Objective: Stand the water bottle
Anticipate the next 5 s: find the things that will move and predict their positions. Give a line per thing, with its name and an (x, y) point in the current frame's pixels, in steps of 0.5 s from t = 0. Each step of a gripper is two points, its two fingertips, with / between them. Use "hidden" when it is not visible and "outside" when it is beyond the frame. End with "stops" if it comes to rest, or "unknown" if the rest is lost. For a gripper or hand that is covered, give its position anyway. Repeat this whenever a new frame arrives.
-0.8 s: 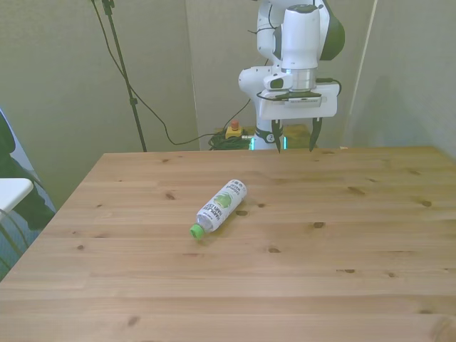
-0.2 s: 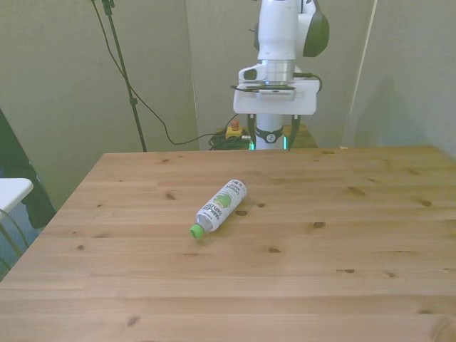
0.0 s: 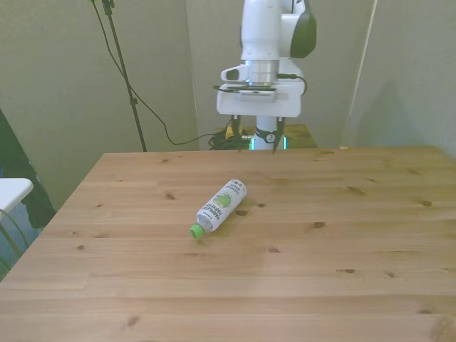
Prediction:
white water bottle with green cap: (220, 207) (220, 207) (220, 207) (220, 207) (220, 207) (220, 208) (232, 196) (249, 179) (256, 170) (239, 181) (227, 194)
gripper: (235, 150)/(265, 152) (185, 170)/(217, 176) (174, 205)/(205, 215) (188, 226)/(219, 237) (189, 230)/(220, 241) (191, 231)/(217, 240) (202, 233)/(215, 238) (217, 221)/(227, 224) (241, 156)/(252, 160) (215, 164)/(222, 170) (195, 170)/(199, 177)

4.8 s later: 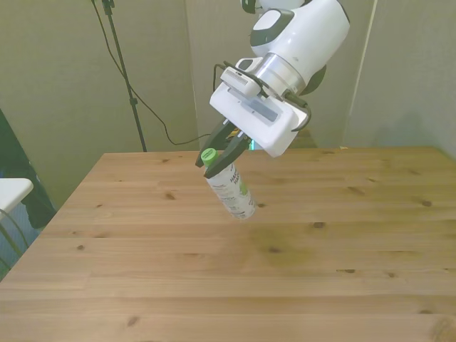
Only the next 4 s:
white water bottle with green cap: (230, 186) (223, 202) (216, 218) (214, 224) (215, 223) stops
gripper: (201, 165)/(206, 172) (191, 176)/(195, 184) (191, 191)/(193, 200) (192, 199)/(194, 208) (190, 197)/(192, 209) (190, 189)/(195, 213) (217, 170)/(235, 197) (250, 161)/(279, 181) (266, 164)/(300, 173)

